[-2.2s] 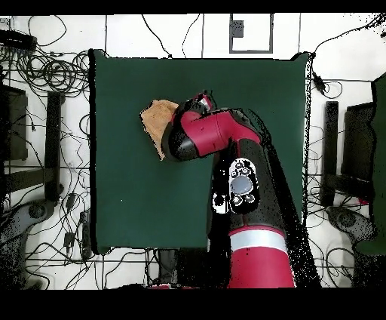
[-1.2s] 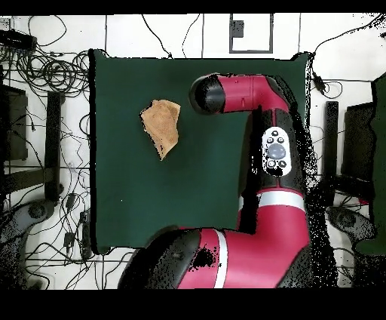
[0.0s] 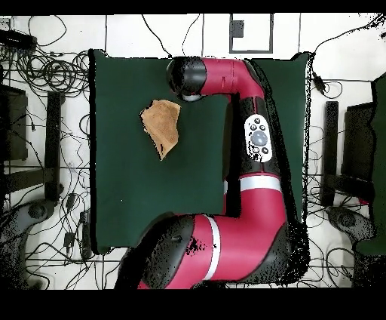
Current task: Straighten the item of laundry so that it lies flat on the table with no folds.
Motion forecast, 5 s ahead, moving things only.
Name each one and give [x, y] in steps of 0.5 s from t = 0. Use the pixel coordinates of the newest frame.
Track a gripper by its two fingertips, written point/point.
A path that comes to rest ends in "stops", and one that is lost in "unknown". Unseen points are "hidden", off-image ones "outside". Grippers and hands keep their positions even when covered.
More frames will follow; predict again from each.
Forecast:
gripper: [182, 83]/[194, 82] [181, 92]/[193, 91] [182, 92]/[194, 91] [180, 98]/[191, 98] [176, 106]/[187, 106] [169, 105]/[180, 104] [169, 104]/[180, 104] [170, 103]/[182, 103] [171, 102]/[183, 102] [172, 106]/[183, 106] [172, 109]/[183, 109]

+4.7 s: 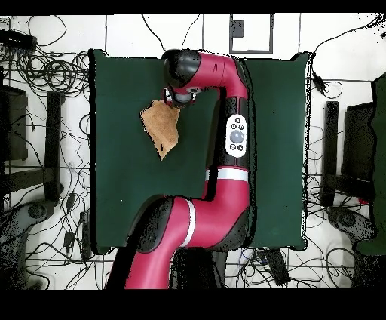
gripper: [172, 106]/[183, 106] [172, 109]/[183, 109] [172, 109]/[183, 109] [173, 107]/[182, 107] [179, 106]/[179, 106] [179, 106]/[179, 106] [183, 101]/[183, 101] [216, 84]/[216, 84] [240, 76]/[240, 76] [230, 78]/[230, 78] [220, 79]/[220, 79]

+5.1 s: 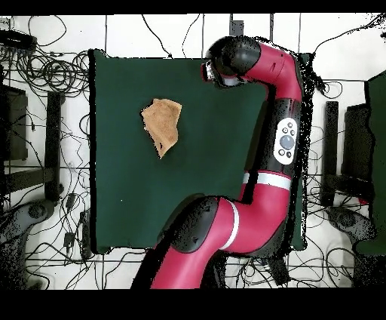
gripper: [214, 77]/[214, 77] [194, 78]/[205, 76] [189, 78]/[200, 76] [186, 85]/[197, 83] [176, 100]/[187, 98] [176, 106]/[187, 104] [176, 107]/[187, 105] [176, 104]/[186, 103] [173, 99]/[183, 97] [173, 100]/[183, 98] [171, 102]/[182, 98]

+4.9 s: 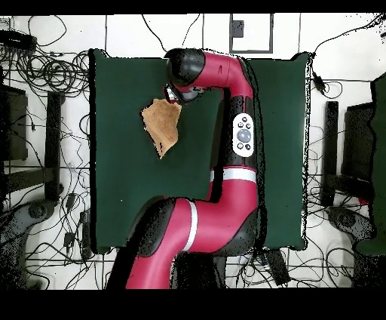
gripper: [172, 103]/[183, 99] [164, 97]/[175, 94] [166, 96]/[177, 92] [170, 96]/[181, 93] [173, 97]/[184, 94] [174, 101]/[185, 99] [175, 106]/[186, 104] [175, 108]/[186, 106] [175, 108]/[186, 106] [174, 100]/[185, 98] [172, 92]/[183, 90]

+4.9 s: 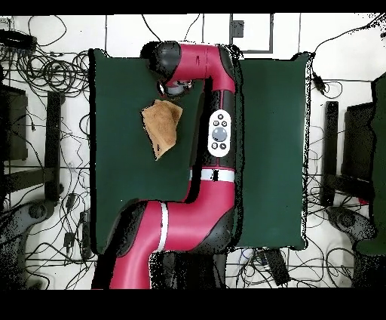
gripper: [172, 93]/[183, 91] [172, 88]/[184, 86] [172, 91]/[184, 89] [175, 101]/[187, 99] [177, 103]/[189, 101] [174, 102]/[186, 100] [178, 108]/[189, 106] [178, 109]/[190, 108] [178, 108]/[189, 106] [177, 106]/[189, 104] [177, 105]/[188, 103]

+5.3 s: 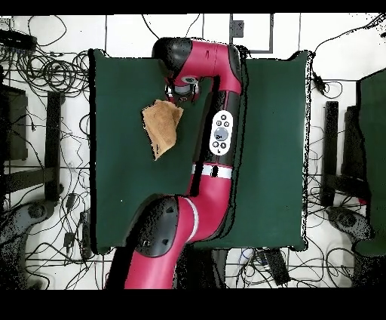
tan cloth: [161, 125] [161, 125] [161, 125] [161, 126] [162, 128] [162, 127] [164, 125] [166, 124] [166, 124] [167, 124] [170, 121]
gripper: [179, 108]/[190, 107] [178, 109]/[189, 109] [170, 106]/[181, 106] [176, 115]/[187, 114] [182, 124]/[193, 124] [181, 120]/[192, 120] [183, 118]/[191, 119] [188, 118]/[188, 118] [188, 117]/[188, 117] [188, 113]/[188, 113] [198, 92]/[198, 92]

